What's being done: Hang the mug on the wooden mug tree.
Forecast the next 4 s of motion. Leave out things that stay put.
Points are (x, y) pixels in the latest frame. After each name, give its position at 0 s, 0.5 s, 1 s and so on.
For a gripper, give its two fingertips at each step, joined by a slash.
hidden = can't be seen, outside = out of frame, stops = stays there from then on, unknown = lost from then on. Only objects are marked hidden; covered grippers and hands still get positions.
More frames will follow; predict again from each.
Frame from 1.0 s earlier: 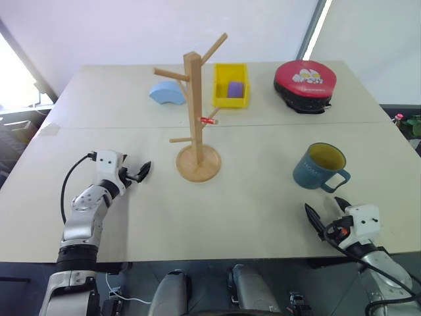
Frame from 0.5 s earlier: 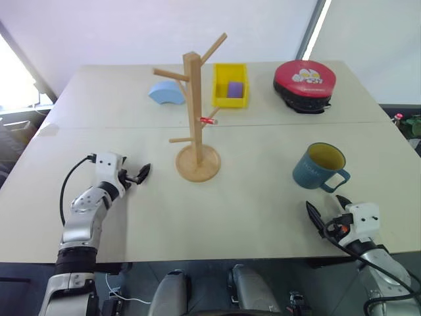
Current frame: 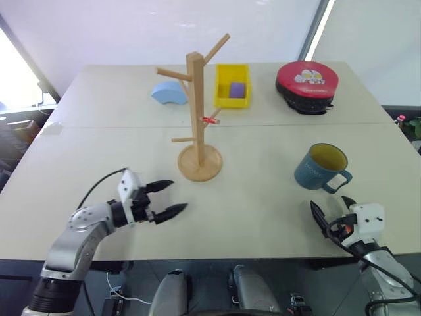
teal mug with yellow interior: (320, 167) (319, 166) (317, 164) (305, 180) (233, 157) (216, 149) (202, 138) (200, 145) (204, 145)
left gripper: (174, 182)/(188, 203) (207, 184)/(218, 213) (223, 185)/(233, 218) (221, 186)/(232, 219) (189, 170)/(202, 197) (172, 157)/(187, 182) (157, 145)/(173, 169) (157, 144)/(174, 167) (118, 152)/(141, 162)
right gripper: (310, 200)/(341, 196) (320, 187)/(348, 185) (326, 178)/(349, 178) (320, 183)/(327, 180) (252, 139)/(256, 134) (232, 129)/(236, 123) (214, 118)/(217, 111) (209, 128)/(220, 100) (257, 152)/(274, 137)

